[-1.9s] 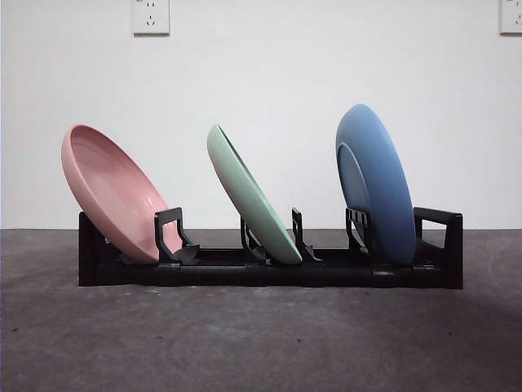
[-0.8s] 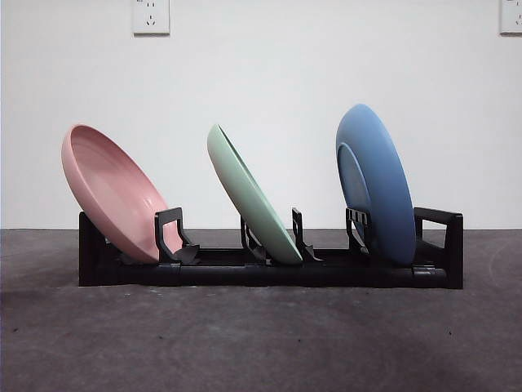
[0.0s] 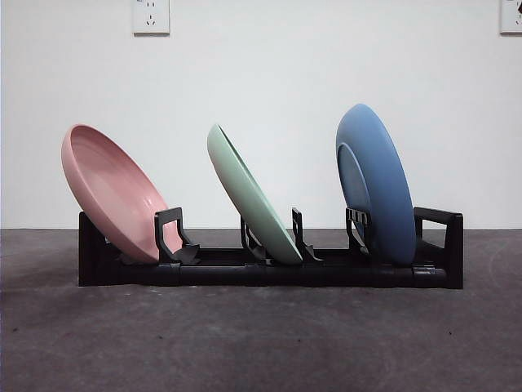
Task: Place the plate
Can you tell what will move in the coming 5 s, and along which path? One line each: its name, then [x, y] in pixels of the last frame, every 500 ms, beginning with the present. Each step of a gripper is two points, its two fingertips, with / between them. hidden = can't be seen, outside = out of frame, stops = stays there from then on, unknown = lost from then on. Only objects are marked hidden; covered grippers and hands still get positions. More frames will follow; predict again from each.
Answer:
blue plate: [377, 185] [377, 185] [377, 185] [378, 84] [405, 56] [335, 240] [277, 312] [254, 331] [250, 334] stops
left gripper: outside outside outside outside outside outside outside outside [51, 15]/[122, 0] [55, 95]/[124, 82] [55, 144]/[115, 144]
right gripper: [519, 11]/[520, 37] [383, 62]/[414, 86] [347, 118]/[364, 119] [346, 17]/[359, 16] outside [270, 229]/[295, 208] [196, 310]/[225, 282] [141, 154]/[200, 153] outside outside outside

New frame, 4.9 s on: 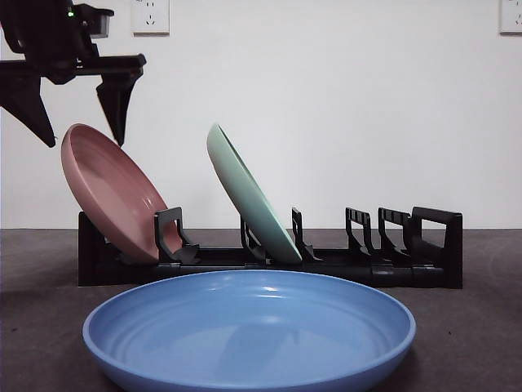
blue plate: [250, 334] [250, 334] [250, 334] [250, 334] [250, 334] [250, 334] [250, 334] [250, 334] [250, 334] [258, 337] [263, 338]
pink plate: [122, 194] [122, 194] [122, 194] [122, 194] [110, 181] [88, 106] [93, 78] [109, 67] [158, 264] [221, 298] [260, 319]
left gripper: [53, 146]/[121, 145] [63, 138]/[94, 140] [58, 122]/[93, 125] [60, 127]/[100, 130] [60, 123]/[77, 130] [27, 58]/[40, 65] [10, 38]/[18, 43] [0, 32]/[4, 36] [39, 238]/[60, 236] [81, 272]/[128, 265] [72, 222]/[138, 207]

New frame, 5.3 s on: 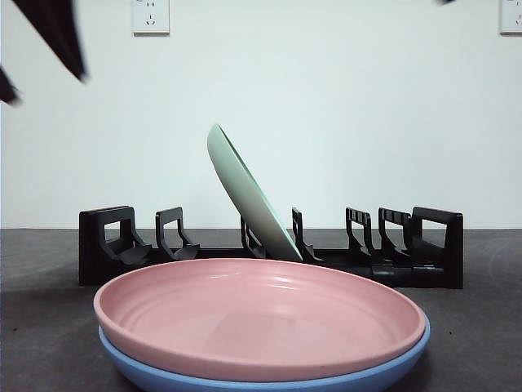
green plate: [253, 195] [253, 195] [253, 193] [260, 160] [278, 91] [259, 189] [262, 268] [259, 301] stops
right gripper: [406, 0]/[443, 2] [224, 73]/[261, 98] [195, 128]/[227, 140] [207, 132]/[221, 130] outside [170, 172]/[190, 152] [164, 291]/[197, 259] [134, 337]/[214, 275] [329, 9]/[392, 19] [465, 75]/[502, 72] [465, 63]/[472, 63]

